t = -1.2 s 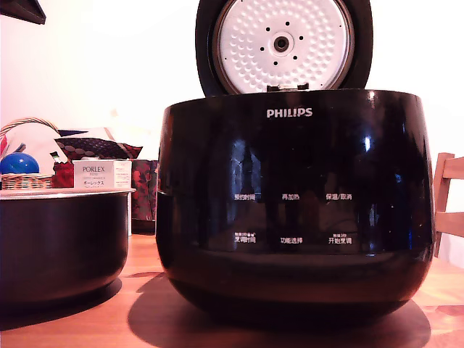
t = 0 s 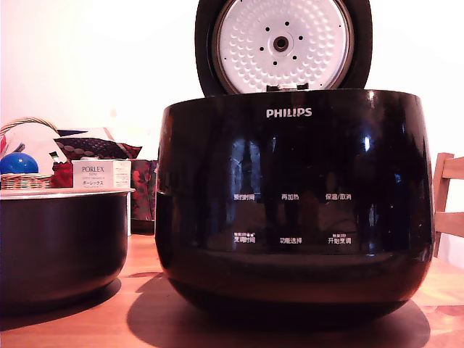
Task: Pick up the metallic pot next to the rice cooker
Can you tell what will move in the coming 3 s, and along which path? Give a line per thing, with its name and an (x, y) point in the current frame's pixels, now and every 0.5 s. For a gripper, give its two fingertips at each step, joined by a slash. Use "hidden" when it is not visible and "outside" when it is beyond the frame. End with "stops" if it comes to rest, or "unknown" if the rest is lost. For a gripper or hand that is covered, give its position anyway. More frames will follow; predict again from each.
dark metallic pot: (52, 248) (52, 248) (52, 248) (52, 248) (52, 245) (52, 226) (53, 160)
black robot gripper: outside outside (0, 250)/(6, 233) (8, 258)/(16, 243) (20, 264)/(28, 252) (26, 245)/(31, 236) (28, 182)/(33, 174)

